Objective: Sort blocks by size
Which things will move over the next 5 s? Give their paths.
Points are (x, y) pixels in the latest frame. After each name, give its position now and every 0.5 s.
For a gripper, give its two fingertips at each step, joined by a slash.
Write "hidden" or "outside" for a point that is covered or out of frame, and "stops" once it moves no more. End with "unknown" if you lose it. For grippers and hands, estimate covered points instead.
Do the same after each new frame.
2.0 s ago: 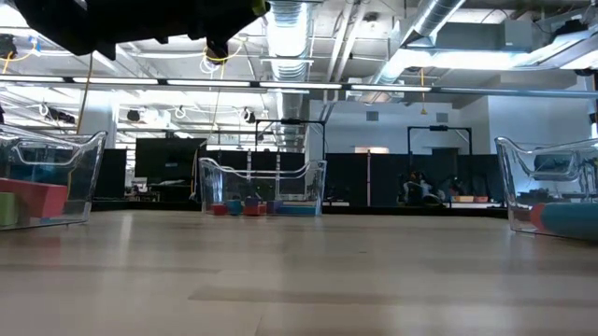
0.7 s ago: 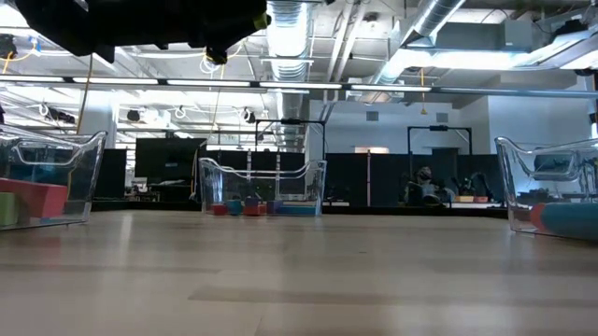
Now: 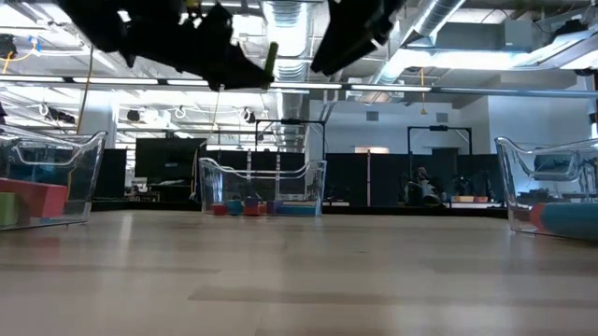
green cylinder block: (269, 64) (259, 119) (264, 192) (266, 200) (268, 206) stops
robot's left gripper: (269, 80)/(272, 78) (253, 127)/(256, 126) (251, 171)/(257, 172) (251, 146)/(257, 146) (234, 58)/(235, 51) (179, 42)/(176, 31) (170, 39)/(160, 25) (178, 28)/(167, 14) (181, 55)/(170, 44) (179, 79)/(168, 70) (174, 99)/(164, 92)
robot's right gripper: (311, 67)/(323, 72) (334, 92)/(343, 94) (334, 86)/(344, 88) (341, 83)/(349, 83) (409, 1)/(404, 9) outside outside/(484, 10) (500, 10)/(480, 30) (504, 6)/(486, 27) (475, 55)/(469, 65) (475, 84)/(469, 89)

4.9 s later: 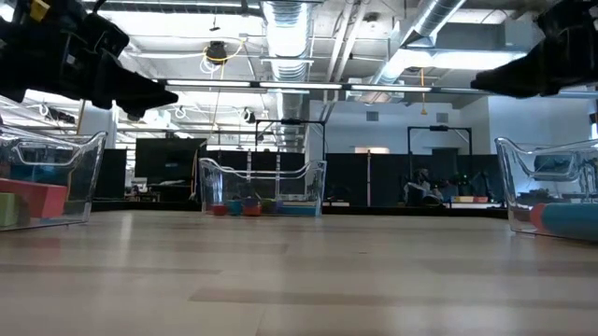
robot's left gripper: (175, 98)/(164, 91) (174, 100)/(164, 93) (173, 104)/(163, 97) (168, 119)/(157, 118) (154, 145)/(141, 142) stops
robot's right gripper: (475, 76)/(469, 83) (468, 91)/(468, 97) (467, 93)/(469, 102) stops

